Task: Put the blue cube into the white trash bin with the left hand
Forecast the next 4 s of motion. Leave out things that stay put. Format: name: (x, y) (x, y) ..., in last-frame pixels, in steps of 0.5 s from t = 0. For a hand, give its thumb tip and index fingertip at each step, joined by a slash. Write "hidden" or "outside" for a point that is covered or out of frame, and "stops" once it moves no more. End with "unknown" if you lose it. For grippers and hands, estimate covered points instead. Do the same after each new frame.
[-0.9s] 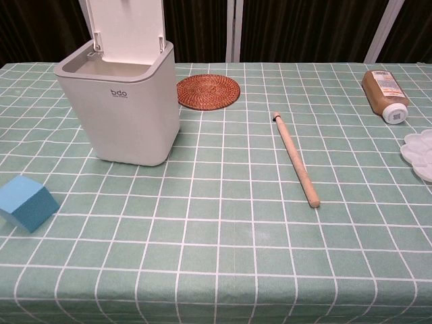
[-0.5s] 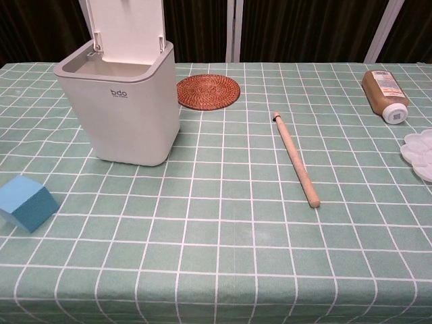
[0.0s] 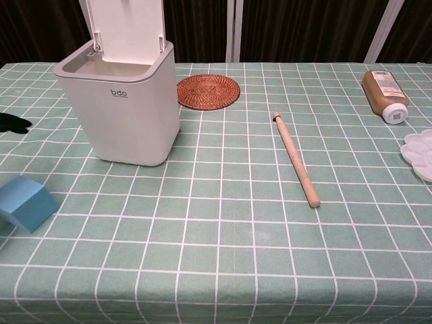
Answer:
blue cube: (27, 203) (27, 203) (26, 204) (13, 184) hidden (99, 0) (113, 10) hidden hidden
left hand: (0, 202)/(32, 124) (21, 233)/(76, 157) (30, 226)/(53, 186) (19, 202)/(29, 167) outside outside (121, 28)/(130, 0) (111, 31)/(132, 0) outside

